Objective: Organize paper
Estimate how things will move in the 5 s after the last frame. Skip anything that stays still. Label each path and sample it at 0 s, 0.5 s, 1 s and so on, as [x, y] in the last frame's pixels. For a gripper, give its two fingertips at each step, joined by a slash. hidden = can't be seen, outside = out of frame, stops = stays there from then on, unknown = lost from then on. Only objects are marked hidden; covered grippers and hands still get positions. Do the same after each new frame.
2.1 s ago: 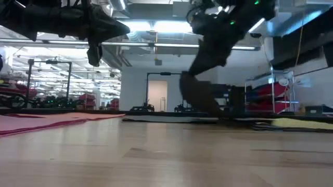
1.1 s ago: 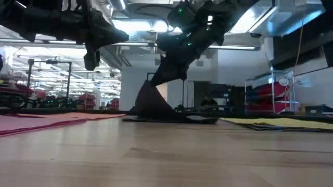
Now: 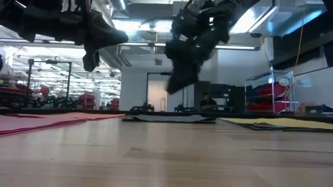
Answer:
left gripper: [128, 39]/[127, 37] [119, 65]/[119, 63] [117, 72]/[118, 69] [117, 72]/[118, 69] [117, 73]/[118, 70] [117, 73]/[118, 70] [100, 68]/[102, 65] [65, 86]/[70, 85] [43, 130]/[50, 129] [34, 137]/[43, 135] [19, 137]/[29, 135]
right gripper: [168, 91]/[171, 94] [215, 112]/[217, 111] [214, 122]/[216, 121] [210, 105]/[213, 104] [204, 119]/[209, 119] [203, 121]/[208, 121] [198, 112]/[203, 112] [210, 96]/[212, 96] [224, 94]/[227, 93] stops

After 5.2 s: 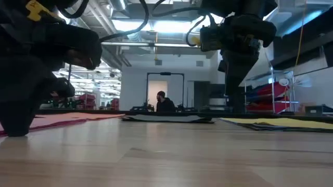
pink paper sheet: [25, 122] [25, 122] [26, 120] [29, 115] [23, 122] stops
left gripper: [14, 137]/[23, 135] [4, 135]/[15, 133] [1, 131]/[8, 129] [4, 115]/[6, 113] [22, 113]/[33, 112] [62, 121]/[67, 120] [79, 125]/[81, 124] [79, 125]/[81, 124] [79, 124]/[81, 123] [92, 117]/[94, 115] [124, 85]/[125, 84]
right gripper: [226, 95]/[228, 95] [226, 95]/[228, 95] [226, 95]/[228, 95] [226, 95]/[229, 95] [227, 95]/[229, 95] [225, 95]/[228, 95] [225, 96]/[227, 95] [225, 96]/[227, 95] [225, 96]/[228, 95] [227, 88]/[229, 88] [233, 74]/[236, 75]

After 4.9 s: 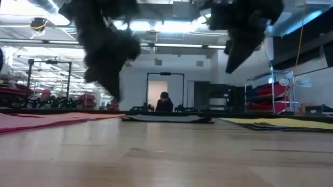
yellow paper sheet: [286, 123] [286, 123] [286, 123] [286, 123] [286, 123] [286, 123] [286, 123] [286, 123] [275, 121] [258, 103] [242, 76]
left gripper: [117, 102]/[119, 100] [150, 17]/[150, 17] [141, 39]/[140, 37] [132, 56]/[132, 53] [127, 61]/[128, 58] [129, 57]/[129, 54] [131, 51]/[130, 48] [128, 55]/[128, 52] [128, 56]/[128, 53] [133, 54]/[133, 51] [142, 50]/[141, 47]
right gripper: [227, 73]/[229, 73] [259, 81]/[262, 83] [264, 108]/[269, 111] [262, 120]/[268, 123] [259, 122]/[264, 125] [253, 108]/[257, 110] [257, 112]/[260, 115] [257, 124]/[261, 128] [253, 115]/[257, 117] [221, 67]/[225, 68] [174, 0]/[177, 0]

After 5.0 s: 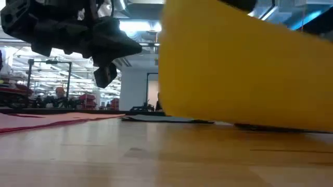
yellow paper sheet: [242, 76] [194, 109] [171, 133] [168, 134] [167, 137] [163, 139] [161, 141] [157, 144] stops
left gripper: [142, 50]/[141, 47] [131, 54]/[131, 51] [118, 66]/[118, 62] [100, 100]/[85, 97] [93, 122]/[66, 117] [96, 127]/[69, 121] [101, 107]/[80, 100] [111, 55]/[108, 50] [122, 23]/[119, 20] [130, 26]/[129, 23] [135, 34]/[134, 32]
right gripper: [174, 0]/[177, 0] [77, 24]/[80, 26] [48, 35]/[50, 41] [50, 42]/[53, 51] [45, 39]/[49, 55] [32, 22]/[37, 49] [87, 34]/[110, 51] [200, 72]/[204, 74] [259, 84]/[265, 85] [281, 111]/[286, 112] [274, 121]/[277, 121]

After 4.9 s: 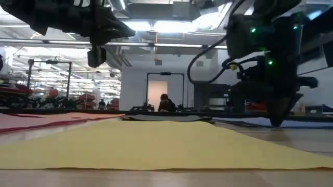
left gripper: [135, 34]/[134, 32] [136, 34]/[135, 32] [137, 39]/[136, 36] [137, 41]/[137, 38] [137, 43]/[137, 40] [137, 44]/[137, 42] [136, 48]/[135, 45] [137, 47]/[136, 45] [137, 47]/[136, 45] [137, 49]/[136, 46] [137, 50]/[137, 48]
right gripper: [274, 126]/[277, 126] [272, 100]/[275, 100] [279, 123]/[283, 124] [279, 121]/[282, 121] [278, 118]/[282, 118] [281, 124]/[284, 124] [286, 122]/[289, 123] [279, 116]/[282, 116] [263, 114]/[266, 114] [260, 117]/[263, 118] [257, 120]/[260, 121]

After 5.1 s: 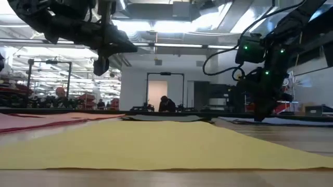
right gripper: [256, 121]/[260, 122] [248, 105]/[252, 106] [251, 111]/[255, 113] [249, 121]/[253, 123] [246, 118]/[249, 120] [244, 109]/[248, 111] [246, 102]/[250, 104] [249, 107]/[253, 109] [251, 113]/[254, 115] stops

